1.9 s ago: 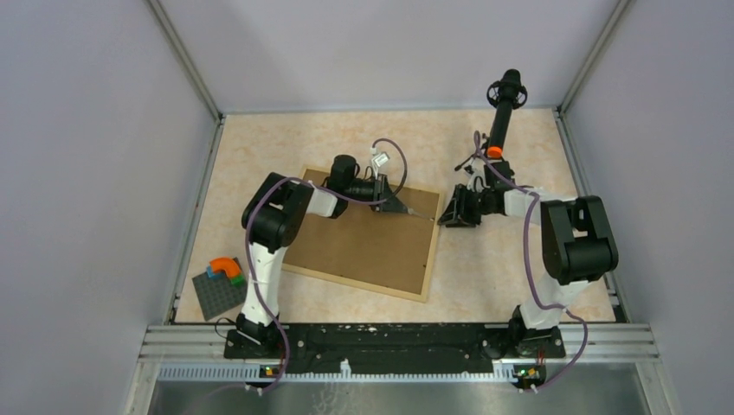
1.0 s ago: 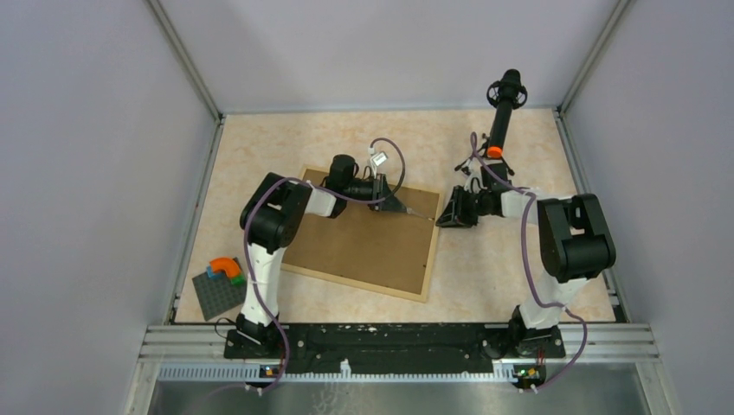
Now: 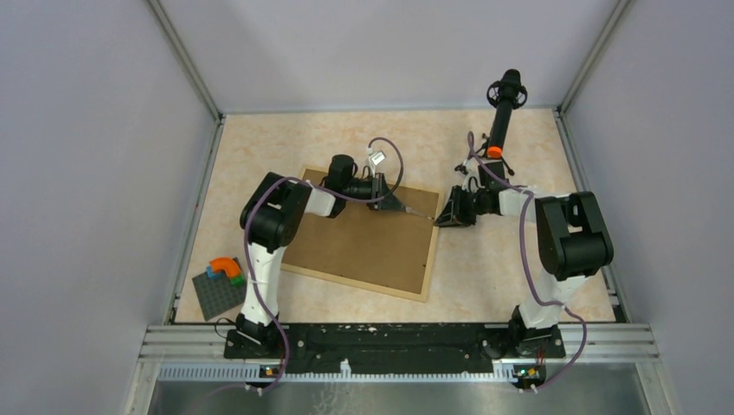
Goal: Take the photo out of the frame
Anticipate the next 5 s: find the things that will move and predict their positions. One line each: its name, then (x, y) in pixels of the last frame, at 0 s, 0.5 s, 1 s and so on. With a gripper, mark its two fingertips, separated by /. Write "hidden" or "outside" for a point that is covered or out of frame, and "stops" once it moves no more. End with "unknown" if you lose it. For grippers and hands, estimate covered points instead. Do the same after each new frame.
thin clear-handled screwdriver: (409, 210) (411, 209) (413, 208) (413, 208) (412, 208) (405, 202) (399, 197) (399, 198) stops
robot's left gripper: (404, 208)/(406, 208) (407, 207)/(408, 207) (410, 204)/(411, 205) (423, 199)/(424, 201) (411, 201)/(412, 202) (397, 196)/(398, 197) (397, 187)/(399, 188) (398, 190)/(399, 191) (398, 193)/(399, 193) (398, 194)/(399, 194) (397, 202)/(398, 202)
robot's right gripper: (436, 224)/(439, 225) (436, 223)/(439, 224) (436, 223)/(438, 224) (436, 223)/(438, 224) (432, 221)/(435, 222) (425, 219)/(427, 218) stops

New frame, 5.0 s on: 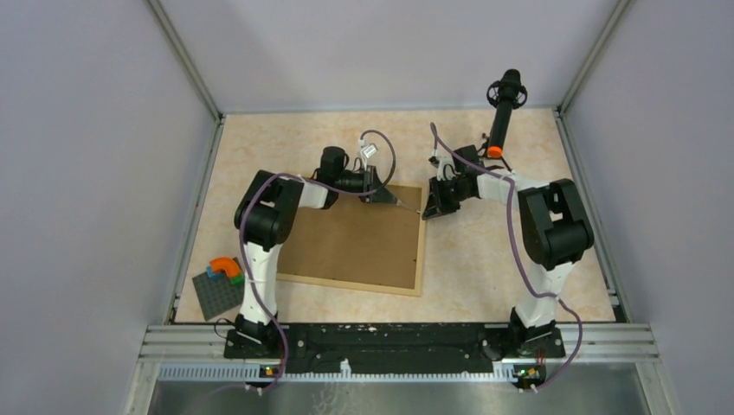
robot's right gripper: (424, 218)/(425, 218) (424, 217)/(426, 217) (418, 211)/(431, 202) (411, 210)/(412, 210) (407, 212)/(408, 212) (407, 215)/(407, 214) (406, 216)/(407, 214) (420, 219)/(430, 213) (428, 224)/(435, 223) (423, 220)/(428, 220) (423, 219)/(426, 219)

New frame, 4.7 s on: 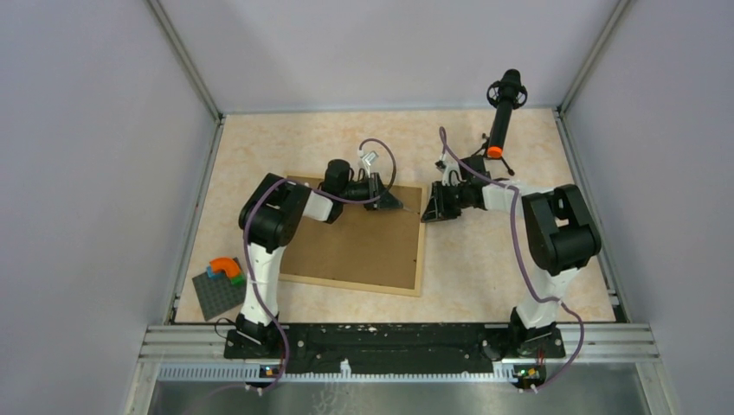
thin clear-handled screwdriver: (403, 209) (404, 207) (406, 205) (411, 202) (410, 202) (397, 196) (385, 190) (377, 186) stops
robot's left gripper: (401, 205)/(403, 205) (403, 205)/(404, 205) (410, 200)/(411, 200) (418, 194)/(420, 196) (415, 197)/(417, 198) (387, 175)/(389, 175) (380, 178)/(382, 178) stops
robot's right gripper: (423, 219)/(426, 219) (423, 219)/(425, 219) (423, 220)/(425, 220) (423, 219)/(425, 220) (422, 216)/(428, 217) (415, 206)/(429, 207) (418, 211)/(428, 211) (423, 208)/(427, 208) (421, 197)/(425, 198) (415, 197)/(428, 199) (421, 201)/(424, 201)

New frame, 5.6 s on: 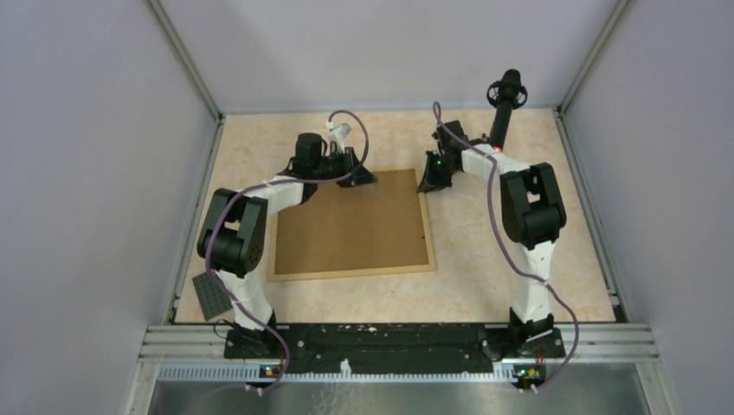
wooden picture frame with brown backing: (350, 222) (350, 222) (350, 222) (350, 222) (350, 222) (350, 222) (349, 215) (347, 206) (346, 199) stops
thin clear-handled screwdriver: (373, 187) (372, 189) (375, 188) (375, 193) (375, 198) (375, 203) (359, 198) (343, 193) (334, 191) (366, 204) (389, 213)
robot's left gripper: (374, 179)/(376, 179) (374, 181)/(376, 181) (377, 181)/(379, 180) (376, 189)/(380, 188) (376, 199)/(380, 200) (372, 199)/(373, 198) (336, 186)/(338, 185) (324, 185)/(326, 184) (330, 187)/(332, 186) (365, 203)/(367, 203) (388, 210)/(390, 210)
robot's right gripper: (422, 190)/(423, 191) (402, 167)/(421, 167) (376, 207)/(387, 194) (381, 204)/(381, 204) (383, 211)/(383, 211) (387, 234)/(396, 214) (380, 269)/(385, 250) (367, 264)/(370, 256) (360, 254)/(365, 240) (398, 203)/(414, 191) (421, 213)/(430, 213)

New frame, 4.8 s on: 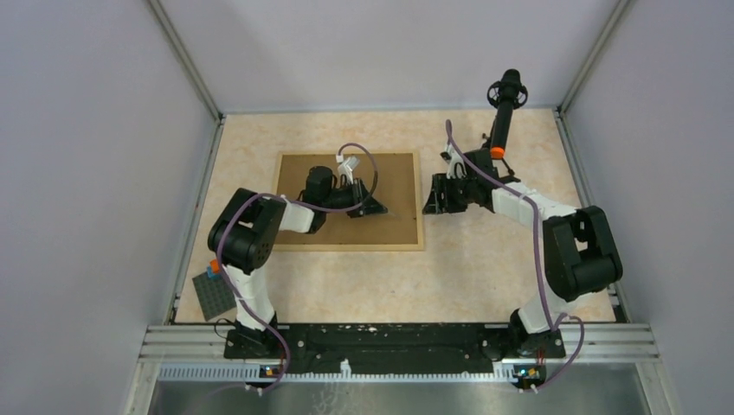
thin clear-handled screwdriver: (388, 213) (392, 214) (396, 215) (400, 215) (401, 213) (397, 202) (394, 192) (388, 184) (377, 187) stops
robot's left gripper: (385, 209)/(386, 209) (392, 211)/(394, 210) (395, 211)/(396, 211) (398, 212)/(399, 212) (402, 211)/(403, 211) (411, 206)/(414, 207) (409, 201)/(411, 202) (383, 174)/(386, 174) (373, 180)/(375, 181) stops
robot's right gripper: (423, 211)/(435, 210) (419, 219)/(425, 221) (420, 223)/(424, 224) (420, 223)/(422, 224) (419, 223)/(422, 224) (419, 223)/(421, 224) (416, 220)/(423, 222) (408, 209)/(422, 210) (412, 211)/(425, 212) (417, 218)/(431, 219) (422, 218)/(423, 218)

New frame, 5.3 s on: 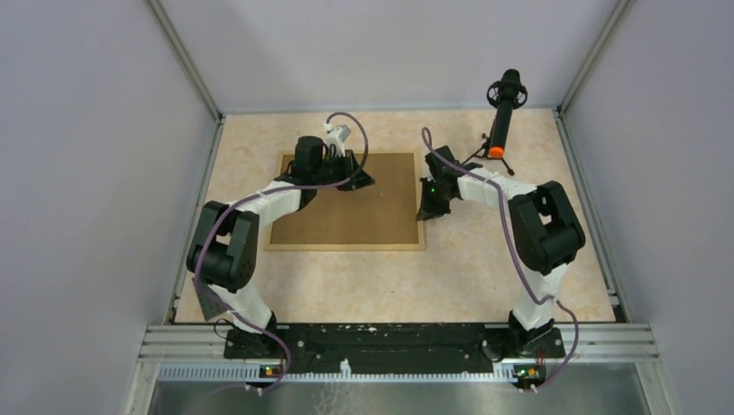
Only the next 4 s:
wooden picture frame with brown backing: (346, 199) (346, 199) (347, 203) (352, 219) (349, 228) (349, 228) (349, 228) (349, 234) (363, 238)
thin clear-handled screwdriver: (375, 188) (372, 188) (369, 188) (360, 190) stops
robot's left gripper: (371, 180)/(374, 180) (371, 181)/(373, 181) (363, 180)/(366, 180) (357, 183)/(359, 183) stops
robot's right gripper: (421, 218)/(423, 218) (416, 219)/(426, 220) (424, 216)/(425, 215) (427, 193)/(428, 193) (407, 181)/(414, 170) (419, 197)/(437, 194) (419, 204)/(438, 207) (419, 187)/(421, 187) (407, 181)/(425, 180)

